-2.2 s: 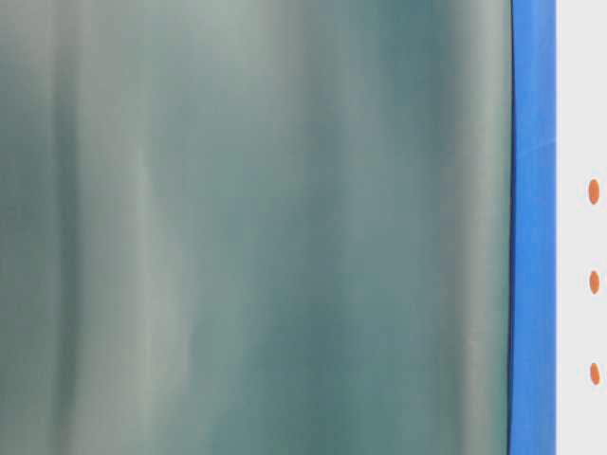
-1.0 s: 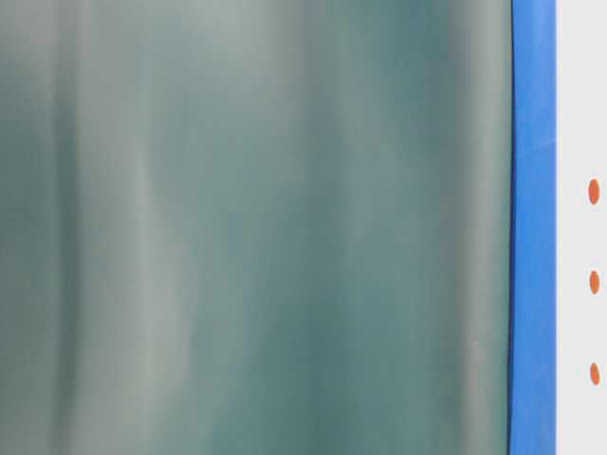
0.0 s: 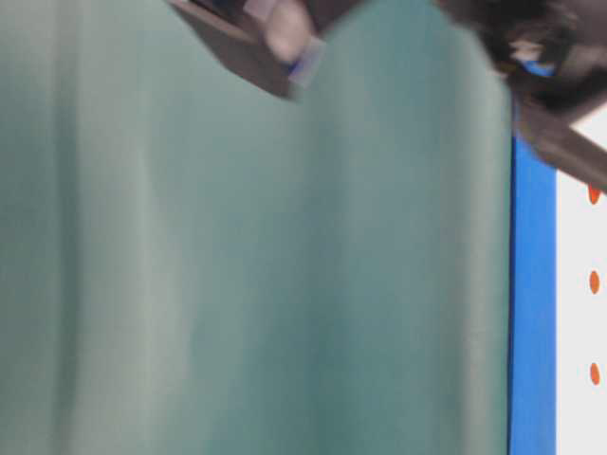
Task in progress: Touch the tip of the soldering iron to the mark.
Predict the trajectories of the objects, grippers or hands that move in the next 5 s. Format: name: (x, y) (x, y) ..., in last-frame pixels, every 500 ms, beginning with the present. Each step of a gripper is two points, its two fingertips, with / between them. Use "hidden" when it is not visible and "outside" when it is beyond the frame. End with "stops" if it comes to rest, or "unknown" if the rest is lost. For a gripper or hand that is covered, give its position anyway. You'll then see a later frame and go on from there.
red soldering iron: hidden hidden hidden hidden (499, 242) (479, 239) (446, 229) (422, 215) (434, 196) (461, 176) (485, 190)
black gripper: outside outside outside outside (544, 165)/(526, 180) (516, 174)/(500, 186) (471, 182)/(459, 190) (439, 181)/(429, 187) (449, 163)/(439, 170) (473, 142)/(465, 149) (498, 158)/(489, 164)

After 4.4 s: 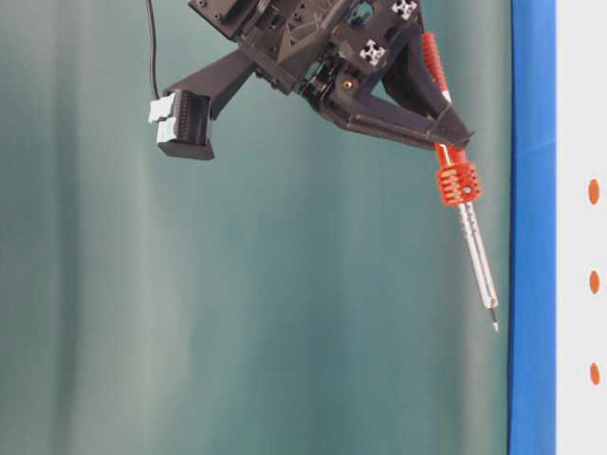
red soldering iron: (456, 173) (481, 187) (505, 201) (538, 215) (545, 217) (549, 216) (550, 216) (538, 214) (481, 204) (424, 193) (429, 145)
black gripper: (469, 139)/(460, 146) (493, 155)/(484, 161) (517, 170)/(509, 176) (550, 183)/(542, 187) (558, 184)/(550, 190) (563, 183)/(553, 189) (564, 183)/(555, 189) (552, 181)/(543, 186) (495, 170)/(486, 176) (438, 159)/(430, 166) (441, 112)/(432, 117)

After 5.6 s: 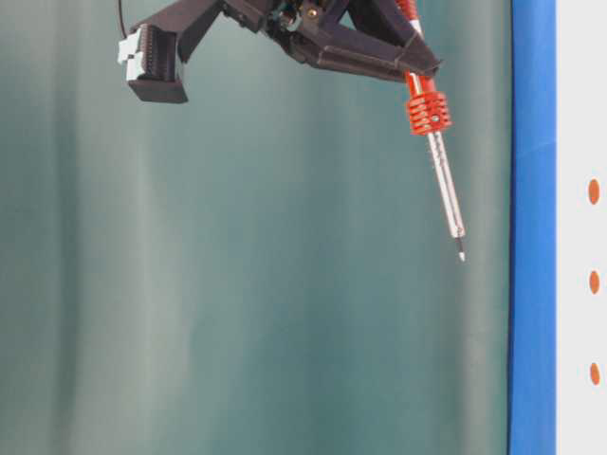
red soldering iron: (426, 101) (438, 106) (453, 110) (511, 120) (552, 124) (552, 124) (552, 124) (548, 122) (496, 123) (429, 110) (430, 68)
black gripper: (438, 66)/(429, 73) (450, 71)/(441, 77) (463, 76)/(455, 82) (523, 86)/(514, 92) (567, 89)/(558, 95) (567, 89)/(558, 95) (567, 89)/(558, 95) (563, 87)/(554, 93) (510, 89)/(501, 95) (442, 75)/(433, 82) (441, 35)/(432, 40)

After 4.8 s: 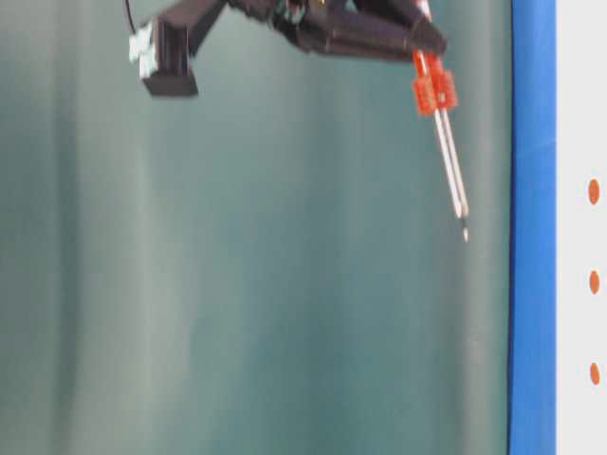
red soldering iron: (432, 82) (427, 47) (442, 28) (488, 32) (534, 35) (549, 34) (552, 33) (552, 33) (514, 37) (444, 38) (428, 23)
black gripper: (444, 46)/(434, 52) (437, 17)/(428, 21) (452, 0)/(443, 3) (499, 1)/(489, 5) (545, 2)/(535, 8) (561, 1)/(551, 6) (564, 0)/(555, 5) (564, 0)/(555, 5) (527, 2)/(518, 8) (458, 3)/(449, 9) (435, 1)/(426, 7)

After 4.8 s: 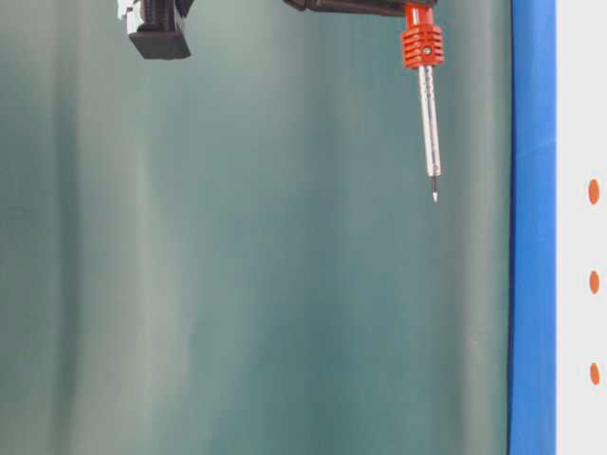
red soldering iron: (421, 35) (438, 5) (534, 5) (571, 51) (574, 292) hidden hidden hidden hidden hidden hidden
black gripper: (435, 1)/(426, 7) outside outside outside (605, 242)/(599, 242) outside outside outside outside outside (584, 251)/(567, 249)

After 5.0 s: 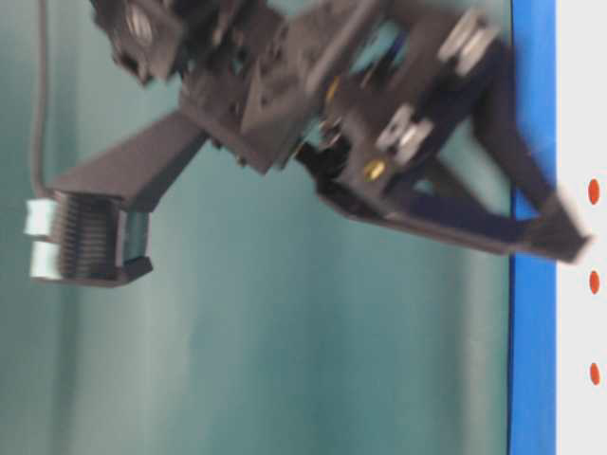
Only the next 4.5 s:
black gripper: (584, 251)/(567, 249) (442, 158)/(442, 145) (299, 66)/(318, 41) outside outside outside outside outside outside outside

